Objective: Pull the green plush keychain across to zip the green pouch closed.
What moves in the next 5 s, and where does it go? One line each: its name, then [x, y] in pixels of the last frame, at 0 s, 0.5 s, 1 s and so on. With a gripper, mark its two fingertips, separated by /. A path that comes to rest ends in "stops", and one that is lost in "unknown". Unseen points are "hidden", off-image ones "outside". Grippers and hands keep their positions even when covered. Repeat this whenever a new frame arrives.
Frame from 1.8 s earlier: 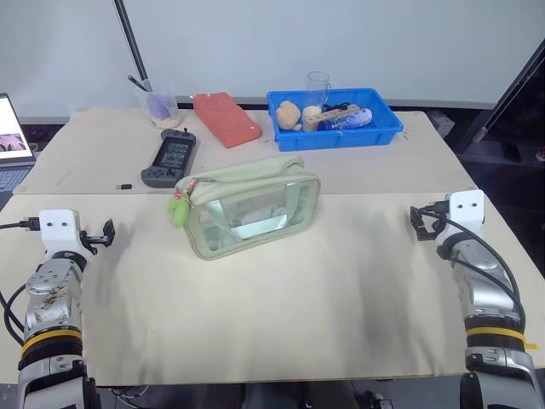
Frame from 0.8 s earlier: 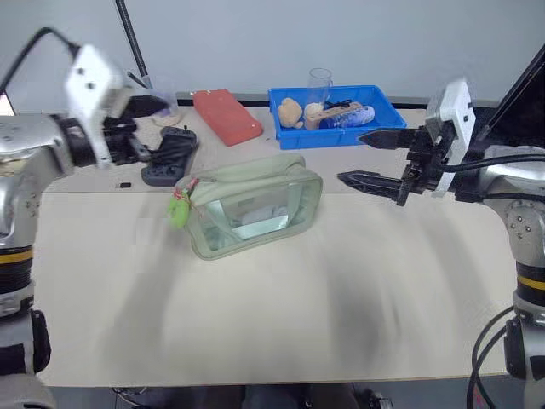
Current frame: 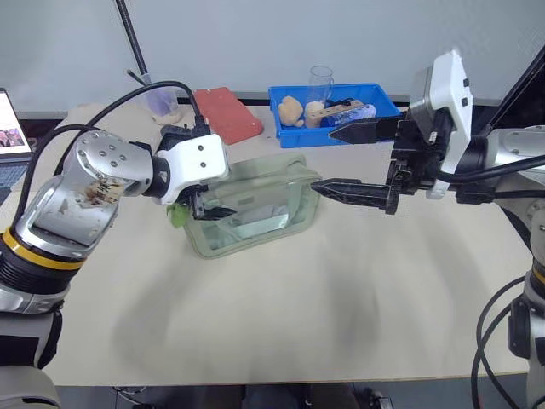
green zip pouch with clear window: [249, 207] [249, 201] [252, 206] [253, 213] [250, 215] [249, 215] [248, 215] [244, 214] [242, 213] stops
green plush keychain: [178, 210] [173, 201] [171, 200] [172, 202] [170, 202] [170, 201] [170, 201] [166, 201] [165, 189] [167, 169] [198, 166]
left gripper: [227, 169]/[238, 212] [227, 175]/[232, 196] [228, 184]/[231, 195] [232, 188]/[231, 206] [220, 150]/[224, 185] [210, 141]/[218, 190] [165, 142]/[180, 176] [138, 161]/[150, 170] [149, 176]/[153, 179] [158, 161]/[162, 165] [194, 163]/[199, 167]
right gripper: [328, 135]/[310, 185] [331, 129]/[312, 178] [336, 134]/[315, 180] [333, 140]/[313, 184] [332, 162]/[316, 205] [328, 193]/[318, 227] [321, 208]/[316, 223] [318, 212]/[314, 219] [315, 212]/[311, 218] [314, 210]/[310, 217] [313, 209]/[308, 215]

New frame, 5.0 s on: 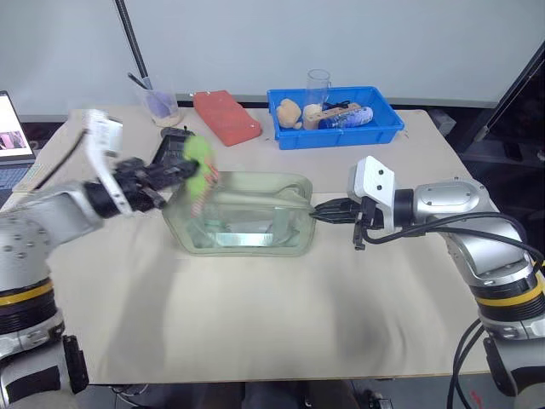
green zip pouch with clear window: [239, 213] [239, 213] [239, 213] [240, 213] [240, 213] [238, 212] [240, 211] [250, 209] [258, 208] [246, 210] [233, 213]
green plush keychain: [198, 166] [214, 176] [212, 176] [211, 177] [210, 175] [209, 175] [211, 174] [221, 171] [230, 169] [218, 171] [205, 173]
left gripper: [194, 163]/[199, 167] [209, 170]/[221, 177] [192, 187]/[206, 201] [181, 203]/[194, 219] [184, 209]/[190, 212] [183, 209]/[189, 212] [185, 209]/[191, 212] [193, 207]/[199, 209] [200, 205]/[206, 208] [189, 209]/[195, 211] [178, 212]/[183, 215]
right gripper: [313, 209]/[308, 215] [313, 210]/[309, 216] [312, 208]/[308, 215] [313, 207]/[309, 216] [293, 173]/[285, 204] [239, 143]/[229, 194] [205, 160]/[199, 205] [218, 166]/[212, 191] [229, 172]/[223, 180] [217, 166]/[208, 180] [206, 159]/[193, 181]

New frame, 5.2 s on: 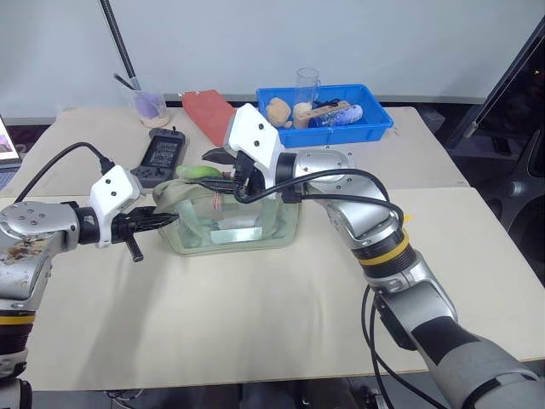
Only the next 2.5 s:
green plush keychain: [200, 174] [210, 162] [273, 149] [322, 183] [310, 225] [302, 222]
left gripper: [174, 214]/[179, 216] [174, 213]/[180, 216] [174, 212]/[180, 215] [175, 210]/[181, 212] [178, 210]/[184, 212] [151, 183]/[172, 211]
right gripper: [201, 157]/[186, 181] [216, 154]/[208, 167] [279, 147]/[274, 152] [327, 181]/[323, 186] [305, 222]/[301, 225] [351, 177]/[333, 210]

